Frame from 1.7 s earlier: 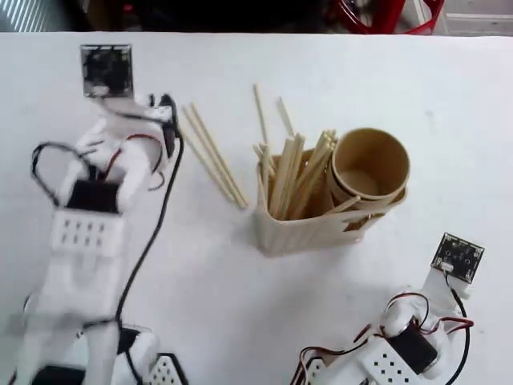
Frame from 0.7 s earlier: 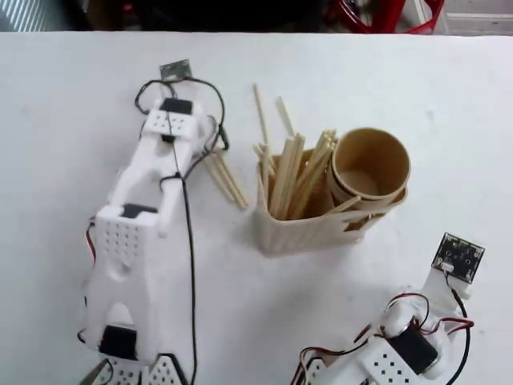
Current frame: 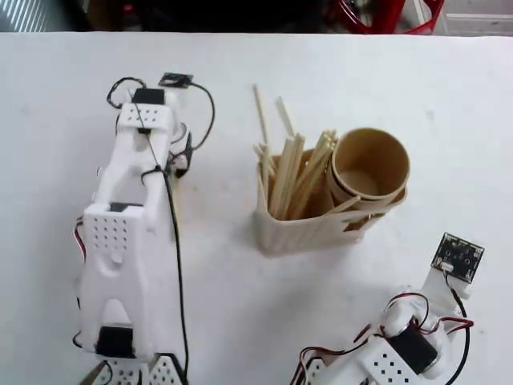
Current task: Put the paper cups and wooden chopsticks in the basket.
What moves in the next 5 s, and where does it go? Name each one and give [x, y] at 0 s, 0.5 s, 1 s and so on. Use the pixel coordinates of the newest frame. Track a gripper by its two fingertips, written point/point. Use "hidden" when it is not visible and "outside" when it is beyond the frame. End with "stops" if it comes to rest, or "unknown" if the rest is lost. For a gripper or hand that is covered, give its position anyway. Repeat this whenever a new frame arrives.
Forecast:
wooden chopstick: [174, 178] [175, 183] [177, 185] [178, 185] [175, 185] [171, 182] [166, 178] [218, 139] [309, 76] [377, 83] [351, 117]
wooden chopstick: [170, 180] [169, 183] [168, 184] [168, 184] [168, 184] [164, 182] [161, 179] [215, 140] [306, 78] [394, 134] [407, 158]
left gripper: [160, 171]/[180, 175] [152, 165]/[166, 170] [153, 165]/[165, 169] [166, 172]/[181, 173] [165, 175]/[182, 175] [166, 170]/[179, 171] [167, 165]/[177, 166] [215, 135]/[225, 140] [294, 90]/[307, 99] [351, 113]/[361, 120] [282, 101]/[293, 105]

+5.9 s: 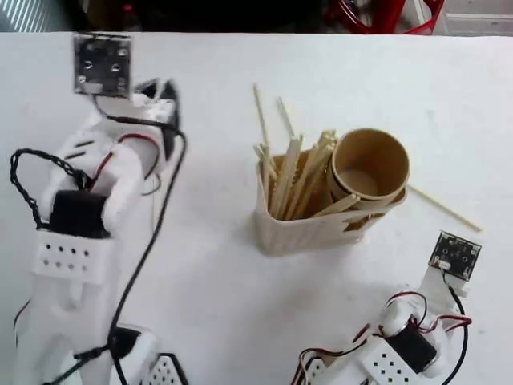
wooden chopstick: [431, 201] [431, 201] [431, 201] [431, 201] [431, 201] hidden hidden hidden hidden [343, 91] [326, 120]
left gripper: [156, 79]/[172, 79] [148, 106]/[161, 105] [139, 133]/[151, 132] [137, 138]/[149, 137] [137, 138]/[149, 137] [140, 139]/[152, 138] [143, 140]/[155, 140] stops
right gripper: [429, 294]/[438, 298] [454, 287]/[466, 290] [478, 281]/[493, 282] [471, 256]/[486, 251] [457, 226]/[471, 213] outside outside outside outside [318, 148]/[331, 147] [319, 152]/[338, 147]

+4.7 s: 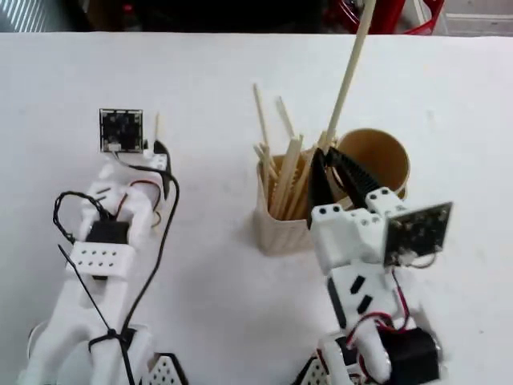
wooden chopstick: [343, 91] [315, 139] [292, 177] stops
wooden chopstick: [156, 174] [156, 174] [156, 174] [156, 174] [156, 174] [156, 174] [156, 174] [155, 174] [152, 175] [148, 176] [143, 177]
left gripper: [146, 141]/[158, 141] [146, 141]/[158, 142] [158, 141]/[170, 142] [207, 138]/[221, 141] [224, 140]/[237, 142] [240, 141]/[254, 144] [231, 141]/[244, 143] [182, 137]/[193, 140] [148, 138]/[158, 141] [136, 145]/[147, 147] [125, 152]/[136, 153]
right gripper: [318, 148]/[331, 147] [319, 154]/[342, 147] [340, 173]/[369, 163] [418, 229]/[440, 230] [413, 246]/[434, 246] [409, 263]/[428, 263] [406, 272]/[423, 272] [404, 271]/[422, 271] stops

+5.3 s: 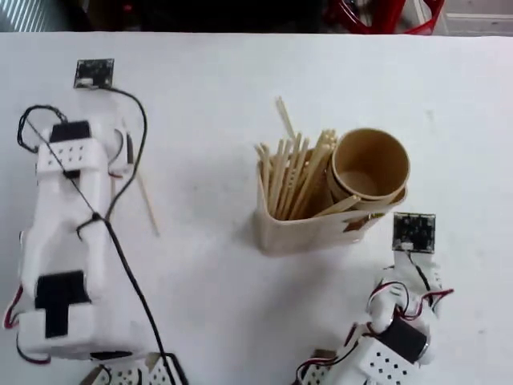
wooden chopstick: [140, 178] [143, 177] [144, 177] [144, 177] [145, 176] [145, 173] [170, 175] [203, 177] [202, 177] [202, 177] [196, 165]
wooden chopstick: [112, 166] [119, 168] [121, 168] [120, 168] [124, 169] [130, 169] [145, 169] [161, 169] hidden hidden [182, 161]
left gripper: [118, 156]/[130, 157] [125, 166]/[142, 163] [126, 172]/[146, 168] [124, 175]/[145, 174] [127, 177]/[145, 178] [132, 179]/[147, 182] [147, 169]/[161, 173] [167, 160]/[184, 165] [179, 179]/[200, 183] [190, 178]/[205, 182] [193, 169]/[203, 173]
right gripper: [402, 270]/[418, 271] [412, 273]/[427, 279] [417, 274]/[430, 282] stops

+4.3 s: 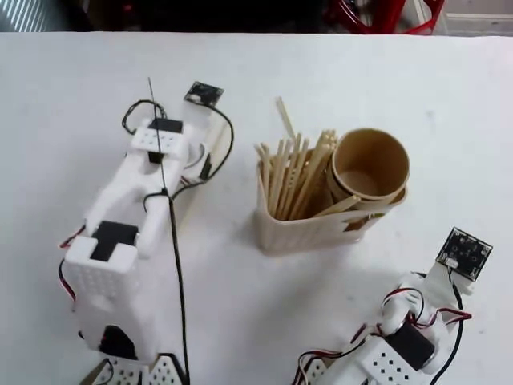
wooden chopstick: [202, 177] [202, 176] [188, 148] [174, 121] [228, 55] [365, 86] [371, 113] [305, 162] [282, 177] stops
wooden chopstick: hidden [186, 171] [176, 146] [167, 121] [222, 55] [358, 84] [364, 112] [301, 162] [280, 177] stops
left gripper: [185, 178]/[202, 181] [198, 179]/[208, 183] [184, 154]/[194, 158] [171, 130]/[180, 133] [213, 80]/[227, 87] [338, 111]/[350, 118] [344, 132]/[355, 141] [315, 134]/[330, 146] [210, 135]/[227, 144] [162, 174]/[177, 179] [159, 217]/[169, 221]

